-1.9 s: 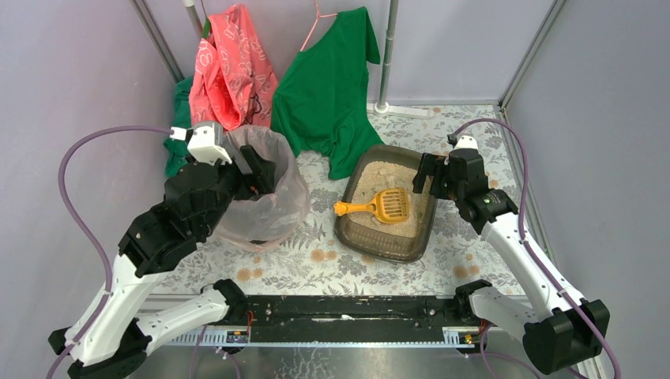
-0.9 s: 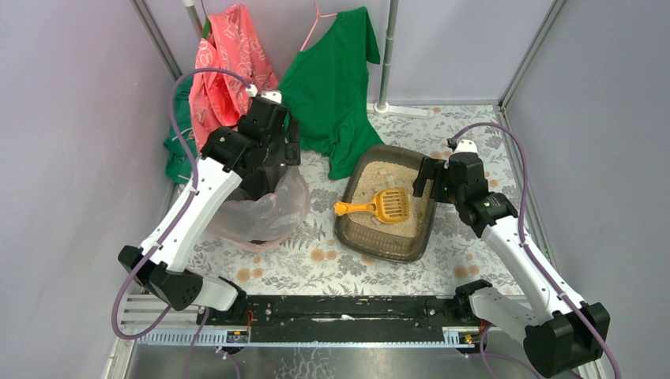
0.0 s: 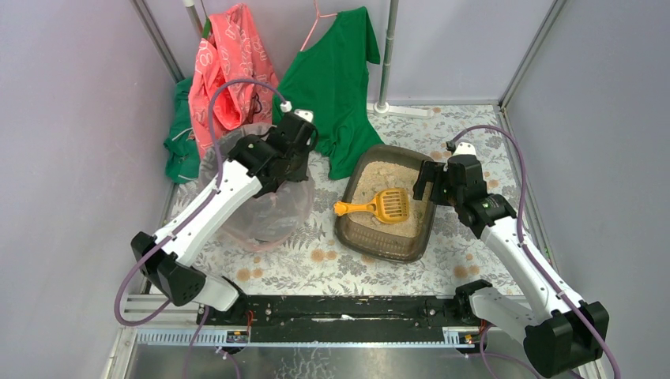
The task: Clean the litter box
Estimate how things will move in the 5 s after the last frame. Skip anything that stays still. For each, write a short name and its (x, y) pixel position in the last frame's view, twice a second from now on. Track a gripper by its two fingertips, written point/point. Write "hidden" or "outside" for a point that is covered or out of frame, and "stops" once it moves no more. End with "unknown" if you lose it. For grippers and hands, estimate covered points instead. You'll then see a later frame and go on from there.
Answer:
bin lined with translucent bag: (258, 187) (271, 188) (275, 188) (275, 188) (275, 188) (275, 188) (273, 187) stops
robot's left gripper: (296, 172)/(296, 172) (311, 178)/(311, 178) (306, 173)/(325, 175) (289, 160)/(312, 162) (267, 154)/(297, 157) (250, 165)/(279, 166) (246, 168)/(274, 168) stops
robot's right gripper: (415, 187)/(444, 191) (414, 187)/(444, 191) (416, 190)/(446, 194) (413, 190)/(442, 192) (360, 202)/(389, 191) (328, 205)/(352, 190) (331, 205)/(343, 198) (339, 206)/(363, 195) (343, 208)/(367, 196) (325, 218)/(348, 205) (329, 209)/(353, 196)

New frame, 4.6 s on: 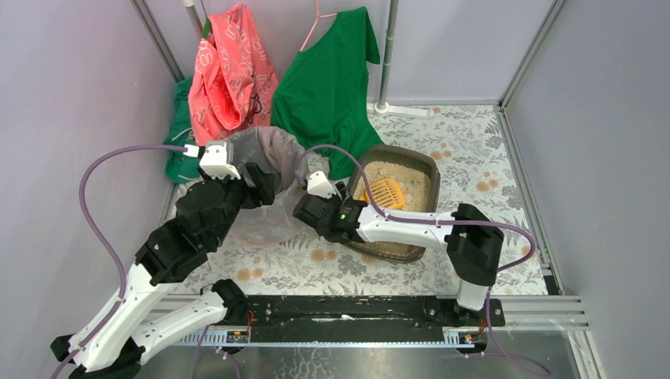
yellow litter scoop: (377, 198) (371, 203) (370, 205) (369, 206) (369, 206) (370, 205) (370, 204) (370, 202) (379, 201) (389, 201) (399, 200)
robot's left gripper: (244, 172)/(272, 171) (245, 173)/(273, 173) (242, 175)/(270, 173) (240, 179)/(267, 177) (241, 179)/(268, 178) (240, 180)/(267, 178) (240, 181)/(267, 179) (240, 185)/(266, 183) (241, 187)/(267, 185) (244, 189)/(270, 188) (248, 190)/(274, 189)
robot's right gripper: (325, 218)/(348, 205) (330, 207)/(354, 195) (317, 216)/(341, 202) (319, 220)/(341, 206) (331, 230)/(351, 217) (336, 225)/(355, 214) (334, 218)/(343, 212) (346, 208)/(350, 206) (353, 195)/(357, 194) (395, 182)/(400, 182) (403, 190)/(408, 190)

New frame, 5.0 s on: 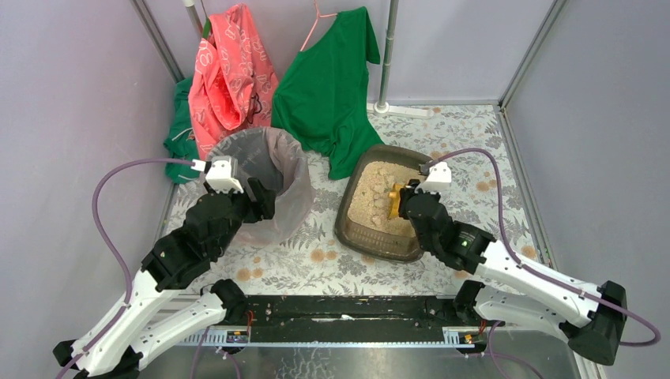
robot's left gripper: (248, 190)/(274, 189) (251, 189)/(276, 188) (250, 189)/(276, 188) (249, 189)/(275, 189) (256, 187)/(281, 187) (262, 191)/(287, 193) (260, 193)/(284, 195) (261, 194)/(285, 195) stops
robot's right gripper: (403, 190)/(407, 190) (412, 193)/(417, 195) (415, 209)/(433, 216) (426, 207)/(448, 219) (420, 207)/(446, 219) (429, 211)/(448, 221) (419, 219)/(438, 226) (420, 218)/(436, 223) (419, 217)/(434, 221) (419, 210)/(436, 215) (428, 201)/(432, 203)

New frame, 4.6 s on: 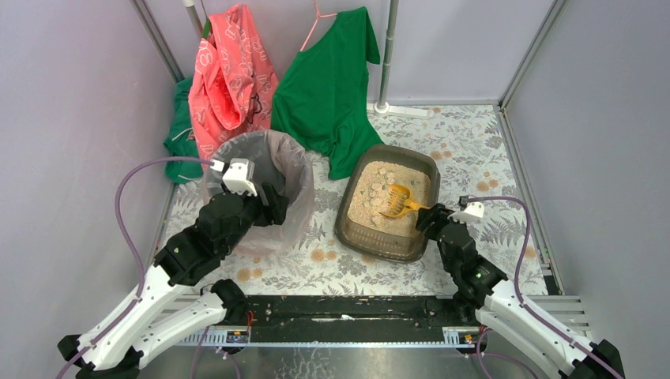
bin lined with translucent bag: (258, 192) (258, 192) (258, 192) (261, 191) (256, 190) (256, 191) (256, 191) (256, 191) (256, 191) (271, 192) (276, 194)
robot's left gripper: (263, 195)/(287, 196) (266, 194)/(290, 196) (264, 197)/(287, 200) (271, 192)/(295, 195) (272, 171)/(297, 175) (273, 148)/(297, 154) (289, 174)/(307, 181) (288, 185)/(298, 189) (295, 188)/(295, 188) (310, 191)/(310, 191) (310, 189)/(321, 195)
robot's right gripper: (420, 209)/(438, 214) (428, 198)/(432, 199) (424, 193)/(429, 194) (420, 185)/(424, 186) (425, 188)/(430, 190) (425, 191)/(429, 192) stops

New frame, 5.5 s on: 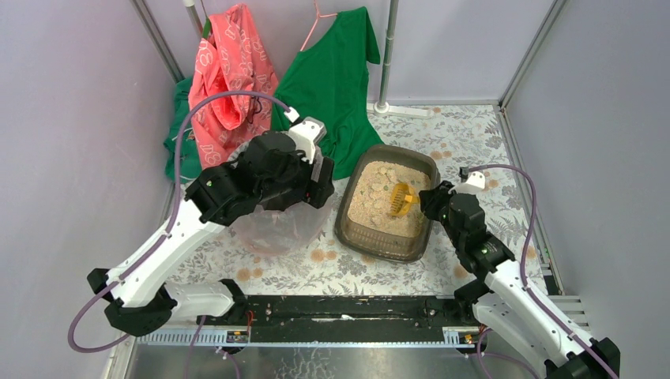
yellow litter scoop: (405, 199) (403, 195) (395, 191) (389, 194) (393, 201) (394, 205) (394, 203) (392, 194) (393, 186) (397, 188) (402, 190)
beige litter clump: (378, 189) (378, 189) (374, 192) (370, 196) (375, 205) (378, 210) (379, 209) (377, 200) (378, 193) (382, 194) (387, 194)
robot's left gripper: (303, 171)/(330, 185) (290, 164)/(318, 177) (268, 165)/(296, 175) (265, 166)/(292, 177) (268, 169)/(295, 179) (273, 169)/(299, 179) (274, 170)/(301, 180) stops
robot's right gripper: (421, 192)/(426, 193) (419, 190)/(424, 191) (407, 182)/(412, 184) (404, 195)/(407, 197) (410, 207)/(413, 209) (413, 211)/(417, 213) (411, 206)/(415, 208) (424, 192)/(426, 195) (422, 186)/(422, 188) (433, 190)/(433, 191) (437, 196)/(436, 198)

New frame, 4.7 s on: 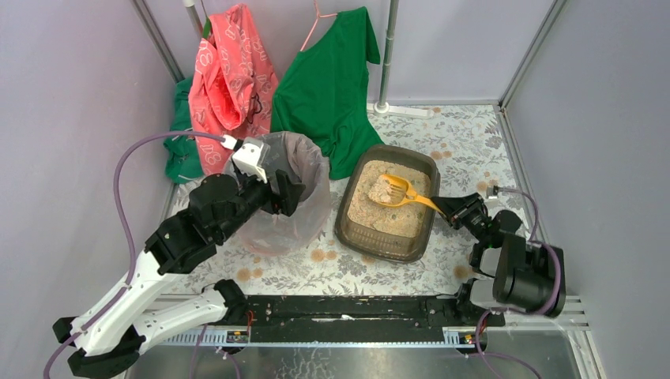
yellow litter scoop: (400, 193) (404, 187) (406, 187) (404, 190) (403, 190) (402, 190) (402, 190) (404, 180) (405, 162) (392, 146) (357, 138)
beige litter clump: (384, 197) (390, 192) (393, 191) (391, 194) (390, 194) (389, 196) (390, 195) (390, 185) (388, 167) (374, 152) (339, 147)
robot's left gripper: (277, 173)/(302, 182) (277, 174)/(303, 184) (279, 175)/(305, 184) (281, 175)/(306, 184) (278, 175)/(303, 184) (277, 175)/(303, 184) (276, 177)/(301, 186) (264, 185)/(288, 192) (258, 186)/(282, 193) (259, 189)/(283, 196) (254, 191)/(278, 198)
robot's right gripper: (433, 197)/(433, 199) (441, 193)/(440, 195) (442, 194)/(442, 196) (436, 198)/(436, 200) (437, 195)/(437, 197) (435, 197)/(435, 199) (437, 198)/(438, 200) (442, 185)/(443, 187) (451, 164)/(451, 166) (443, 147)/(442, 149) (400, 133)/(401, 135)

